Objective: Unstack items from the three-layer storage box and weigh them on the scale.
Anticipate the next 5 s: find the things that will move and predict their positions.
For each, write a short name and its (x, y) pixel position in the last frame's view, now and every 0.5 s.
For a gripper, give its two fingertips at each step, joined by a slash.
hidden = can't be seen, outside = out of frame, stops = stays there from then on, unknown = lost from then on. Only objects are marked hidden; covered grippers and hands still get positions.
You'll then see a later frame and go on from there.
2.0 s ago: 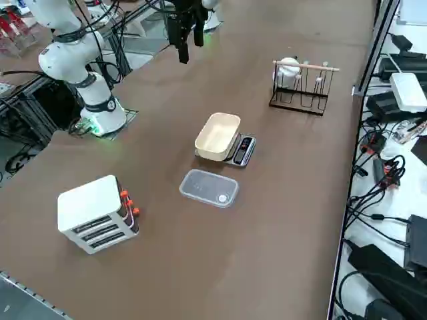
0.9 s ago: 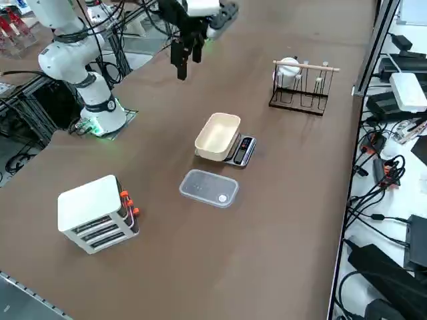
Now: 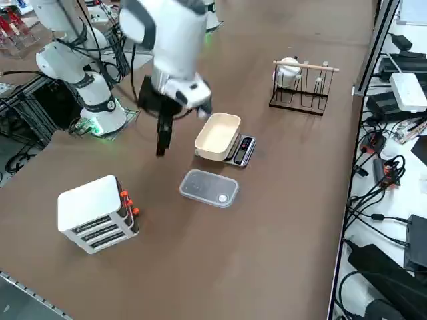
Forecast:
translucent dark drawer with orange knob: (105, 201) (105, 201) (105, 201) (105, 201) (105, 201) (105, 201) (105, 201) (105, 201) (111, 199) (124, 194) (137, 189)
gripper: (160, 153)/(162, 131) (145, 186)/(142, 165) (136, 192)/(135, 178) (130, 199)/(129, 185) (126, 201)/(125, 188) (126, 202)/(125, 190) (125, 198)/(125, 195) (126, 198)/(125, 195) (132, 195)/(132, 192) (153, 186)/(153, 184) (160, 185)/(160, 183)

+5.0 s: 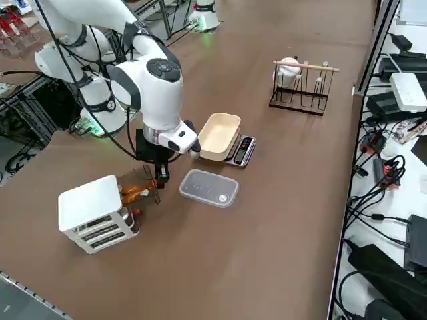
orange-brown toy food: (136, 192) (136, 191) (137, 191) (137, 191) (137, 191) (137, 191) (137, 191) (136, 191) (135, 191) (151, 169) (167, 147)
gripper: (160, 185)/(160, 183) (170, 186)/(166, 169) (163, 174)/(158, 151) (144, 185)/(142, 172) (142, 191)/(140, 177) (142, 196)/(140, 181) (144, 198)/(141, 182) (143, 200)/(141, 185) (142, 197)/(140, 188) (143, 184)/(142, 175) (161, 165)/(160, 156)

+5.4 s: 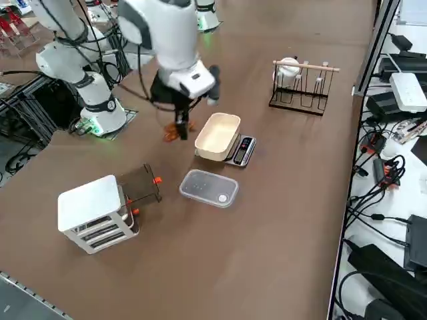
orange-brown toy food: (179, 131) (195, 130) (210, 129) (218, 129) (218, 131) (217, 135) (217, 139) stops
gripper: (184, 138)/(185, 129) (206, 124)/(209, 116) (221, 128)/(225, 121) (220, 135)/(225, 128) (220, 135)/(225, 128) (220, 137)/(229, 124) (213, 134)/(221, 122) (197, 133)/(197, 133) (167, 160)/(167, 159) (170, 163)/(170, 163) (169, 166)/(169, 165)

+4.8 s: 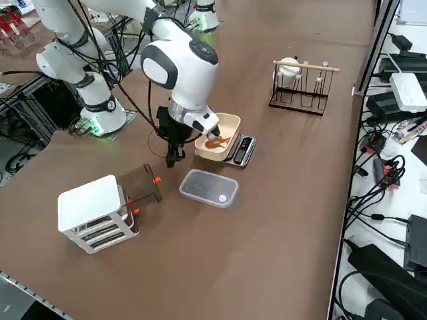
translucent dark drawer with orange knob: (138, 187) (138, 187) (138, 187) (122, 194) (112, 199) (108, 200) (105, 201) stops
gripper: (169, 164)/(169, 164) (167, 170)/(167, 170) (158, 175)/(158, 175) (144, 183)/(144, 182) (129, 189)/(129, 189) (124, 191)/(124, 190) (132, 187)/(132, 186) (153, 182)/(152, 173) (150, 196)/(147, 183) (140, 207)/(138, 195) (131, 211)/(130, 199)

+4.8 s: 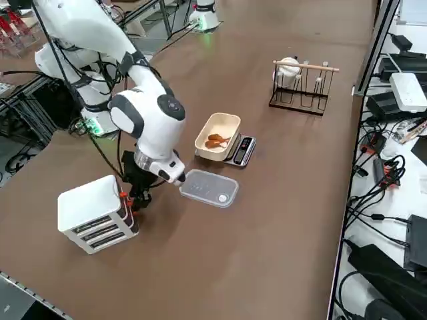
translucent dark drawer with orange knob: (110, 211) (110, 211) (110, 211) (110, 211) (116, 209) (127, 204) (135, 201) (139, 199) (143, 197) stops
beige garlic-like bulb: hidden hidden hidden hidden hidden (141, 199) (143, 198) (147, 197) (151, 196) stops
gripper: (134, 210)/(133, 198) (131, 211)/(130, 199) (131, 207)/(131, 204) (131, 207)/(131, 204) (132, 206)/(132, 203) (145, 201)/(144, 198) (164, 191)/(163, 188) (168, 191)/(167, 188) (175, 193)/(172, 181) (186, 185)/(181, 163) (170, 181)/(168, 161)

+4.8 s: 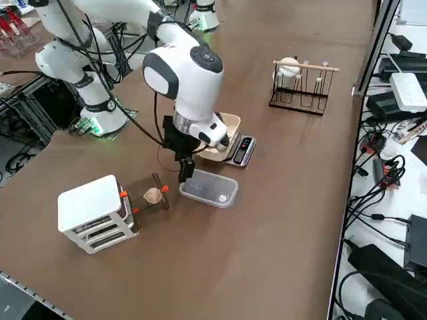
beige garlic-like bulb: (153, 195) (153, 195) (153, 195) (153, 195) (153, 195) (153, 195) (153, 195) (151, 195) (165, 175) (180, 155) (195, 135)
gripper: (181, 181)/(178, 160) (155, 187)/(155, 166) (147, 197)/(147, 177) (149, 200)/(149, 181) (150, 203)/(151, 184) (153, 205)/(153, 186) (155, 207)/(154, 188) (153, 205)/(153, 190) (146, 198)/(147, 186) (153, 177)/(154, 164) (198, 142)/(200, 131)

